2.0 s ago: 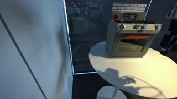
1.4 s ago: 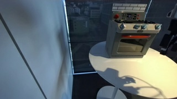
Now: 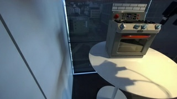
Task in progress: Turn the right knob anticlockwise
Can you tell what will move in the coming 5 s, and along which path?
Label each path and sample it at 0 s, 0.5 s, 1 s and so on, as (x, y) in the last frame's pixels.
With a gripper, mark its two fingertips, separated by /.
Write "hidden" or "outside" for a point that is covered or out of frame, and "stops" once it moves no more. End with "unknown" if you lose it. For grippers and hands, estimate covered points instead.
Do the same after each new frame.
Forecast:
gripper: (174, 26)/(162, 25) (176, 20)/(163, 18) (175, 20)/(162, 16) (173, 22)/(160, 17) (172, 22)/(160, 17) (170, 22)/(159, 16) (167, 24)/(157, 17) (165, 25)/(155, 18) (165, 25)/(156, 18) (164, 25)/(155, 18) (162, 26)/(154, 19)

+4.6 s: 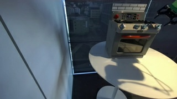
gripper: (163, 25)/(155, 18) (162, 26)/(154, 19) (161, 26)/(153, 19) (160, 26)/(152, 19) (159, 27)/(153, 22) (158, 27)/(155, 24) (158, 27)/(155, 24) (159, 27)/(155, 25) (159, 26)/(155, 25) (160, 26)/(156, 25) (161, 25)/(156, 24)

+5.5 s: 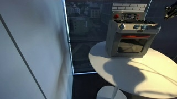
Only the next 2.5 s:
gripper: (167, 19)/(165, 19) (173, 20)/(163, 19) outside/(169, 19) outside outside outside

